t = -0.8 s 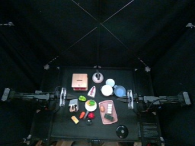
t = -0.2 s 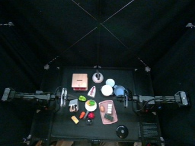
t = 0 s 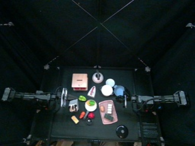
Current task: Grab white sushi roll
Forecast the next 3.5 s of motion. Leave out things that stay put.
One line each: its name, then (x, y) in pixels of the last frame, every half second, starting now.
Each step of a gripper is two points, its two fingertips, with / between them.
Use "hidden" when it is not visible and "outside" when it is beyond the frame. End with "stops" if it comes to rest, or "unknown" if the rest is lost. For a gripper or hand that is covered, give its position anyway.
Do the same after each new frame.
robot's right gripper: (114, 99)/(114, 99) (115, 100)/(115, 100) (117, 99)/(117, 99) (114, 102)/(114, 102) (112, 105)/(113, 105) (108, 107)/(113, 106) (107, 108)/(113, 107) (106, 109)/(111, 108)

